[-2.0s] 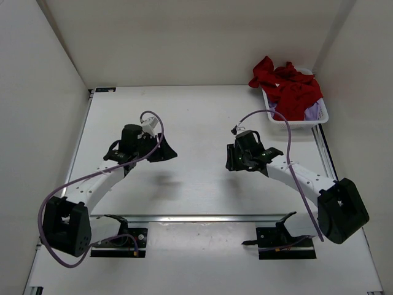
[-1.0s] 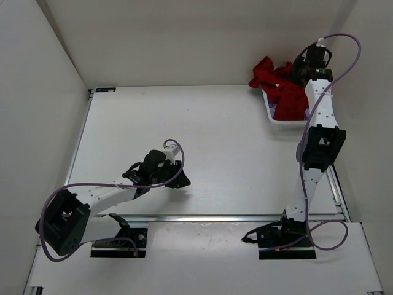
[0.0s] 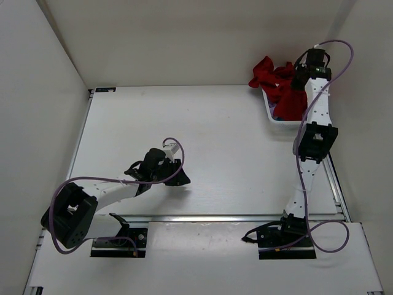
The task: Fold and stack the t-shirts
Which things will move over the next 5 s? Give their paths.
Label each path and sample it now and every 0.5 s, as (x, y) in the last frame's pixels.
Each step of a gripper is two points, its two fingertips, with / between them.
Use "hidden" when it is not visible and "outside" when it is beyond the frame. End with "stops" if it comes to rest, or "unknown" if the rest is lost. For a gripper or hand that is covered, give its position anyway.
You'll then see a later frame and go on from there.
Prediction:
red t-shirt: (288, 88) (268, 63) (214, 149) (210, 172) (208, 169) (206, 157) (194, 98) (181, 116) (181, 136) (198, 152) (198, 154)
robot's left gripper: (185, 180)/(191, 181) (174, 159)/(179, 158) (154, 153)/(162, 148) (156, 175)/(168, 173) (173, 187)/(177, 188) (174, 147)/(174, 147) (122, 70)/(122, 70) (120, 61)/(120, 61) (176, 99)/(176, 99) (214, 175)/(225, 180) (144, 164)/(155, 159)
robot's right gripper: (292, 86)/(292, 86) (253, 40)/(253, 40) (255, 90)/(255, 90) (250, 123)/(250, 123) (251, 127)/(251, 127) (241, 111)/(241, 111) (241, 57)/(241, 57) (241, 82)/(241, 82) (207, 54)/(207, 54) (240, 78)/(245, 79) (219, 172)/(227, 170)

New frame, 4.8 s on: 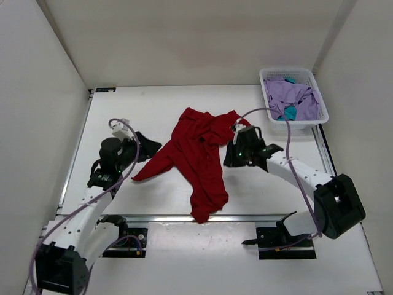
red t-shirt: (198, 154) (198, 154) (200, 151) (204, 148) stops
robot's left gripper: (153, 147)/(162, 144) (138, 179)/(150, 170) (151, 170)/(156, 168) (148, 166)/(156, 161) (135, 181)/(144, 174) (135, 182)/(140, 176) (140, 179)/(140, 179) (142, 176)/(142, 176) (141, 177)/(141, 176) (141, 181)/(143, 180) (143, 181)/(143, 181)
robot's right gripper: (225, 163)/(227, 163) (217, 171)/(226, 169) (223, 163)/(223, 163) (232, 135)/(238, 136) (238, 185)/(238, 185) (235, 184)/(235, 184) (228, 189)/(231, 189) (223, 198)/(227, 196) (221, 201)/(225, 200) (225, 202)/(226, 201) (225, 200)/(227, 199)

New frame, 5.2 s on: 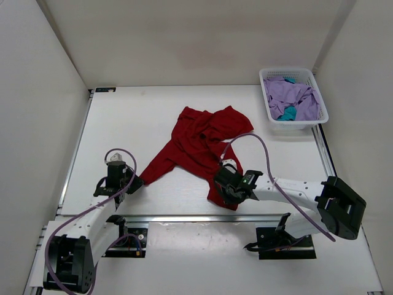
red t-shirt: (204, 148) (204, 148) (215, 129) (190, 122) (183, 124) (186, 41) (190, 121) (190, 136) (187, 129) (187, 125) (186, 124)
robot's left gripper: (143, 181)/(144, 181) (143, 181)/(144, 180) (126, 104)/(127, 103) (95, 72)/(95, 72) (120, 64)/(120, 63) (60, 17)/(61, 16) (120, 150)/(120, 149) (119, 164)/(120, 163) (116, 151)/(117, 151) (117, 133)/(118, 132) (119, 158)/(122, 151)
robot's right gripper: (227, 200)/(228, 200) (235, 195)/(235, 195) (290, 118)/(290, 118) (288, 46)/(288, 46) (256, 55)/(256, 55) (315, 0)/(315, 0) (260, 165)/(260, 165) (256, 174)/(256, 174) (251, 123)/(251, 123) (246, 102)/(246, 102) (251, 120)/(251, 120)

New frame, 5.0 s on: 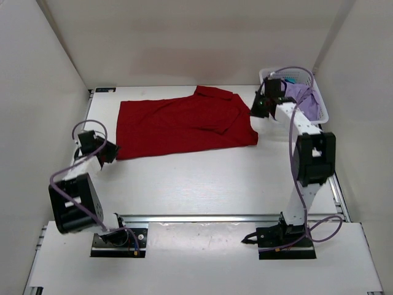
red t-shirt: (186, 124) (186, 124) (185, 123) (188, 138) (191, 147) stops
robot's left gripper: (117, 153)/(120, 147) (122, 165)/(126, 157) (124, 154)/(124, 154) (119, 167)/(119, 167) (120, 185)/(127, 175) (148, 162)/(149, 161) (160, 172)/(161, 171) (157, 174)/(158, 173) (164, 173)/(165, 173) stops
robot's right gripper: (249, 113)/(250, 113) (255, 145)/(259, 147) (254, 137)/(254, 137) (258, 168)/(258, 168) (260, 179)/(264, 182) (233, 169)/(233, 169) (227, 163)/(227, 163) (213, 129)/(213, 129) (222, 152)/(228, 152) (218, 146)/(222, 146) (213, 136)/(213, 136)

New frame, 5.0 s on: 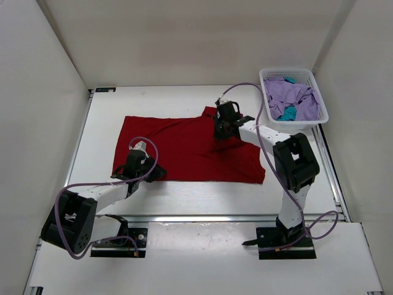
robot's left gripper: (165, 172)/(166, 171) (163, 168)/(164, 168) (155, 164)/(156, 163) (143, 180)/(144, 179) (145, 137)/(146, 135) (122, 123)/(126, 118) (118, 127)/(125, 122) (121, 125)/(122, 124) (122, 128)/(122, 128) (124, 126)/(124, 126) (125, 126)/(125, 126)
robot's right gripper: (214, 137)/(214, 137) (203, 138)/(208, 136) (236, 166)/(236, 166) (247, 178)/(247, 178) (236, 158)/(236, 158) (224, 164)/(224, 164) (223, 168)/(223, 168) (224, 162)/(225, 162) (239, 120)/(242, 122) (238, 118)/(242, 120) (238, 122)/(239, 123)

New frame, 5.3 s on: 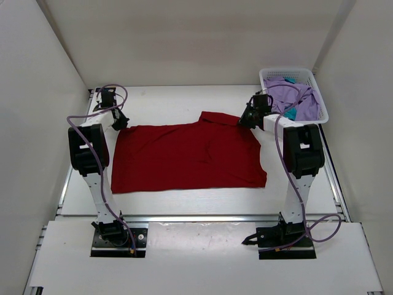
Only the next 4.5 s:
red t-shirt: (190, 155) (190, 156) (189, 160) (188, 164) stops
robot's left gripper: (125, 126)/(125, 126) (122, 124)/(122, 124) (115, 131)/(115, 131) (112, 140)/(113, 138) (125, 137)/(129, 134) (147, 150)/(150, 147) (169, 167)/(173, 165) (172, 171)/(175, 170) (169, 168)/(173, 167) (167, 166)/(171, 164)
robot's right gripper: (238, 122)/(238, 122) (242, 107)/(242, 107) (248, 120)/(248, 120) (248, 141)/(248, 141) (237, 152)/(237, 152) (247, 173)/(251, 175) (218, 177)/(221, 176) (214, 174)/(218, 173) (215, 173)/(215, 173) (208, 174)/(208, 174)

